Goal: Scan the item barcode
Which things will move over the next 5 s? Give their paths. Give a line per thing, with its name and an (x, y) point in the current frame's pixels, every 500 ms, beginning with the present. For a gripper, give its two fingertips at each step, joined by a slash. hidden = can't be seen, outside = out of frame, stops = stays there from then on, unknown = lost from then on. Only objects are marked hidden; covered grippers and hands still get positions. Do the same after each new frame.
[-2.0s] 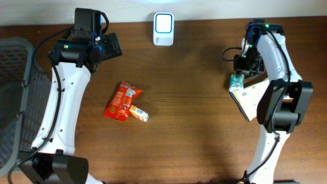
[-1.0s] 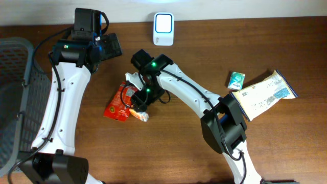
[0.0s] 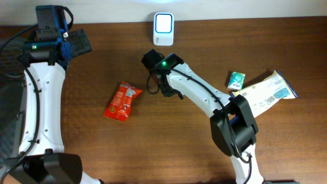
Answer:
small orange tissue pack: hidden hidden (179, 96) (172, 87) (167, 61) (176, 47) hidden hidden (169, 41) (212, 71) (232, 81)
right gripper: (165, 92)/(170, 86) (176, 91)/(179, 86) (182, 93)/(183, 88) (174, 88)/(175, 83) (169, 63)/(170, 60) (171, 34)/(174, 31) (161, 13)/(168, 11) (160, 20)/(168, 18) (166, 35)/(171, 31) (207, 66)/(208, 61) (205, 63)/(192, 58)

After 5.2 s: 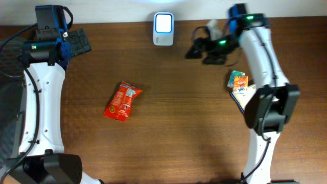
red snack bag: (122, 101) (122, 101) (148, 102) (163, 99) (163, 99) (162, 94) (160, 89) (156, 91) (170, 72) (183, 60) (186, 65)
right gripper: (204, 62)/(186, 56) (123, 104)/(128, 85) (151, 102)/(153, 96) (169, 86)/(168, 79) (175, 109)/(157, 97) (172, 99)/(164, 91) (169, 89)/(170, 85) (165, 88)/(166, 85) (181, 67)/(181, 64) (190, 54)/(191, 52) (183, 37)/(185, 35)

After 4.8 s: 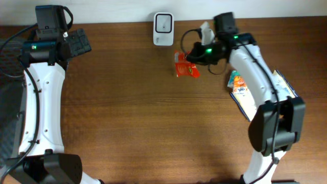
red snack bag: (186, 65) hidden (178, 3) (175, 48) (175, 63) (175, 63) (175, 66) (175, 80) (171, 65) (168, 2) (168, 2)
right gripper: (186, 59)/(187, 56) (179, 4)/(182, 3) (175, 5)/(179, 5) (162, 12)/(178, 14) (182, 44)/(180, 30) (193, 60)/(187, 51) (182, 69)/(177, 60) (179, 77)/(179, 74) (175, 59)/(175, 57) (169, 5)/(172, 3) (165, 4)/(168, 4)

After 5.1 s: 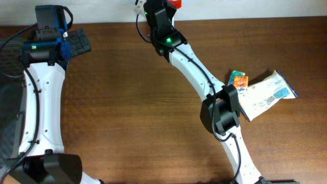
red snack bag: (168, 2) (165, 4) (165, 7) (252, 64) (263, 95) stops
left gripper: (52, 55)/(85, 45) (52, 55)/(85, 45) (52, 55)/(85, 45) (52, 55)/(85, 45) (52, 55)/(85, 45) (52, 55)/(85, 45) (52, 55)/(85, 45) (52, 55)/(85, 45) (52, 55)/(85, 45) (51, 56)/(87, 49) (56, 71)/(93, 67)
right gripper: (164, 4)/(167, 4) (163, 6)/(166, 6) (169, 12)/(172, 9) (254, 55)/(255, 50) (261, 61)/(262, 44) (237, 73)/(228, 55) (234, 92)/(250, 81) (229, 108)/(261, 103) (225, 112)/(254, 107) stops

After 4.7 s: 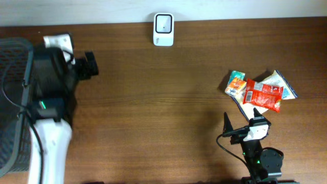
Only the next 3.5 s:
left gripper: (50, 56)/(89, 52) (61, 84)/(97, 80) (72, 112)/(104, 108) (75, 117)/(106, 114) stops

